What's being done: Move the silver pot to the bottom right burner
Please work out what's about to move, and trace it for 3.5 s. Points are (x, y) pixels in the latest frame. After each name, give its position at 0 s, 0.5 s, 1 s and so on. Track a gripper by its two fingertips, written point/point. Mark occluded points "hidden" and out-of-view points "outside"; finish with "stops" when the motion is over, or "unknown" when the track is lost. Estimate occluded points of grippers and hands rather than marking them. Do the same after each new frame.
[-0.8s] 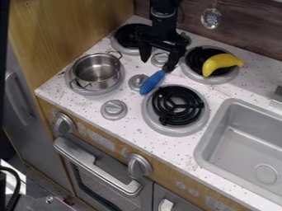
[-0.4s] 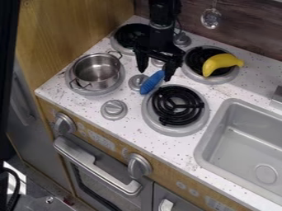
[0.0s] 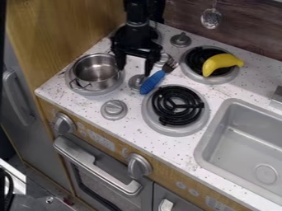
silver pot: (97, 72) (97, 72) (98, 72) (107, 70) (133, 80) (155, 92) (169, 101) (178, 108)
black robot gripper: (121, 70)/(147, 76) (110, 66)/(134, 70) (115, 74)/(131, 77) (124, 76)/(130, 79) (151, 91)/(156, 93) (173, 104)/(178, 106) (188, 112)/(193, 115) (192, 120)/(204, 125)

